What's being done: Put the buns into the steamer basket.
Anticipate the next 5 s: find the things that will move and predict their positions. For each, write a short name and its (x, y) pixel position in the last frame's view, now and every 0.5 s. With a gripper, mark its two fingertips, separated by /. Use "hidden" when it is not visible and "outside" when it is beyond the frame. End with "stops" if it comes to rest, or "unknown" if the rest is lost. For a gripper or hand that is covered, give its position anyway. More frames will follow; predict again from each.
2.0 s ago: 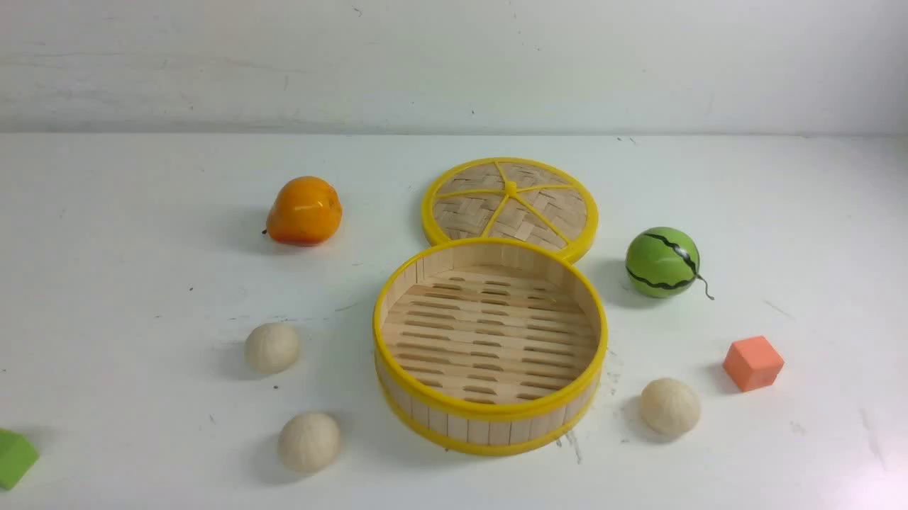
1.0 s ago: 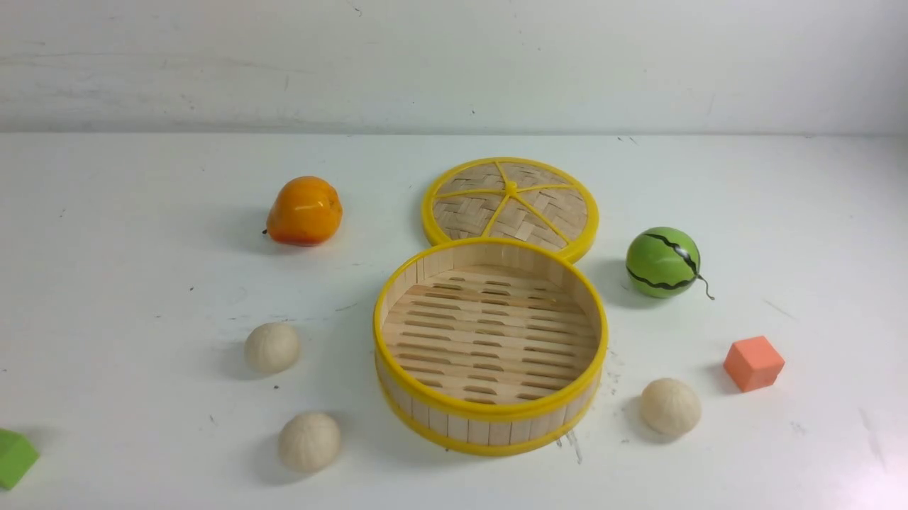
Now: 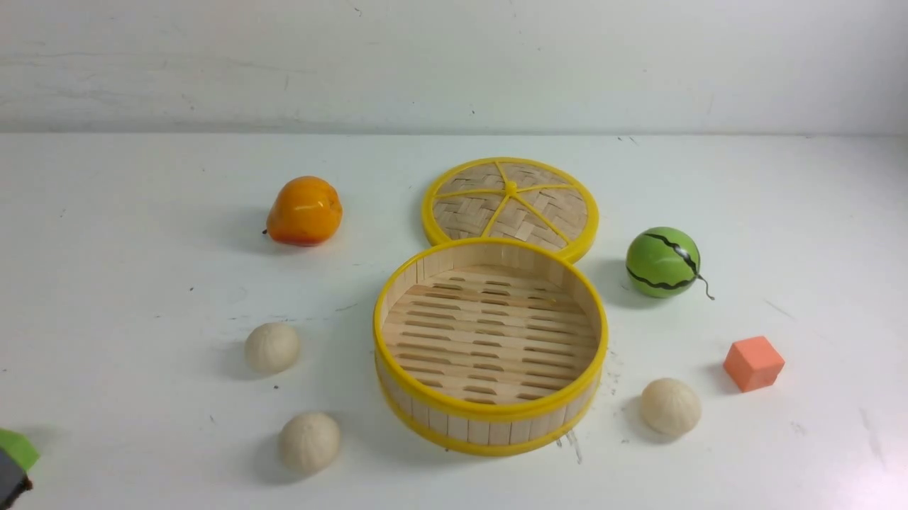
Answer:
white steamed bun: (272, 347) (272, 347) (272, 347) (272, 347) (272, 347) (284, 329) (430, 280) (462, 301) (464, 316) stops
white steamed bun: (309, 442) (309, 442) (309, 442) (309, 442) (309, 442) (309, 442) (309, 442) (309, 442) (309, 442) (309, 442) (352, 417)
robot's left gripper: outside outside (217, 309)/(278, 316) (225, 315)/(293, 316) (258, 346)/(316, 347) (292, 333)/(292, 333) (429, 252)/(430, 252) (471, 321)/(483, 325) (409, 225)/(481, 243) (246, 377)/(319, 384) (297, 426)/(356, 431)

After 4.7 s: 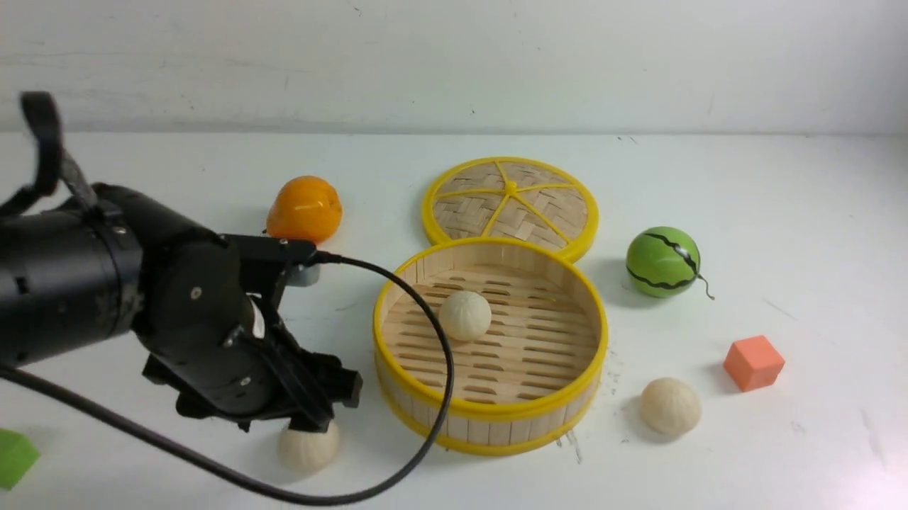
white steamed bun: (309, 442) (380, 401) (450, 360) (521, 319) (524, 327) stops
robot's left gripper: (269, 404)/(337, 408) (316, 427)/(345, 429) (490, 248)/(492, 248) (530, 306)/(567, 318) (515, 269)/(575, 287) (378, 112)/(385, 114) (144, 350)/(144, 351) outside outside stops
robot's right gripper: outside outside outside outside outside outside outside outside outside (877, 405)/(878, 404) (686, 390)/(694, 382)

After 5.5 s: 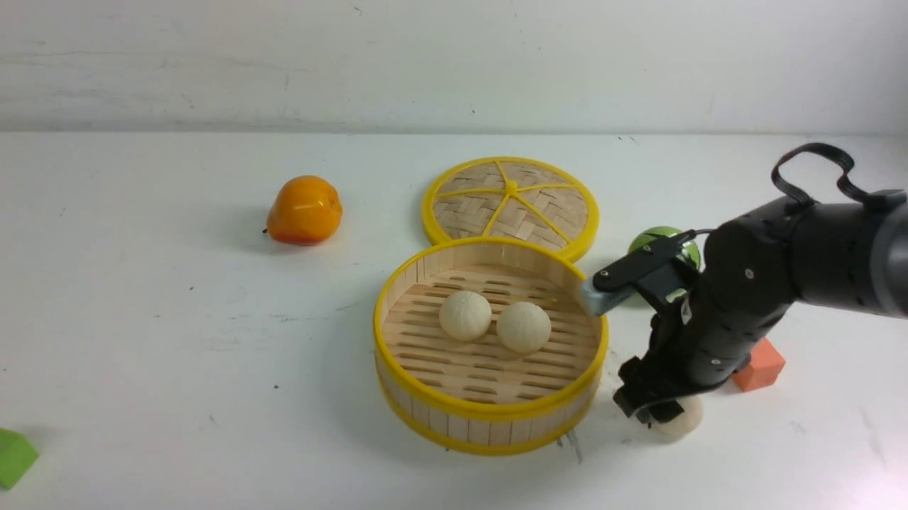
white steamed bun: (672, 409) (616, 375) (503, 348) (482, 364) (478, 362) stops
robot's right gripper: (627, 414)/(673, 385) (621, 338)/(625, 336) (466, 356)/(478, 345) (453, 351)/(498, 316) (621, 203)/(622, 202) (826, 292)/(826, 292) (808, 348)/(809, 347) (826, 356)/(826, 356) outside outside outside

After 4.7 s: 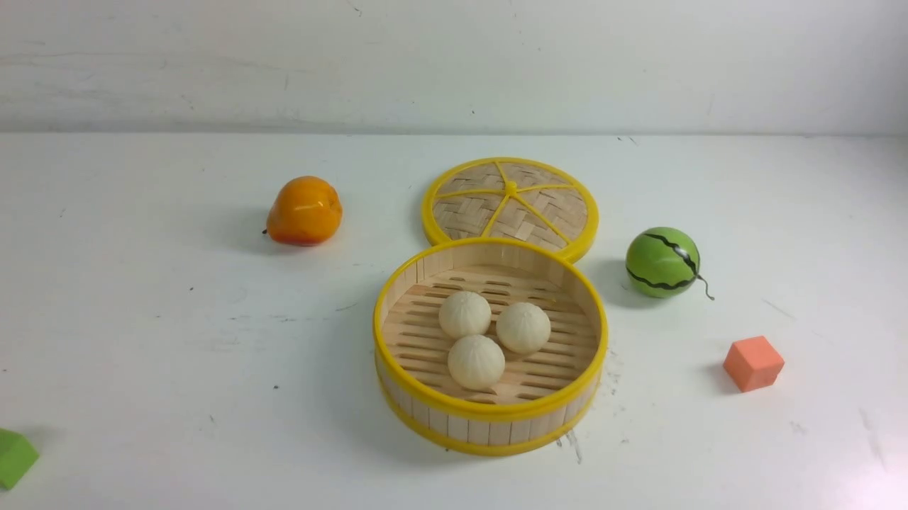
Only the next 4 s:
robot's left gripper: outside outside (52, 446)/(52, 446) outside outside stops

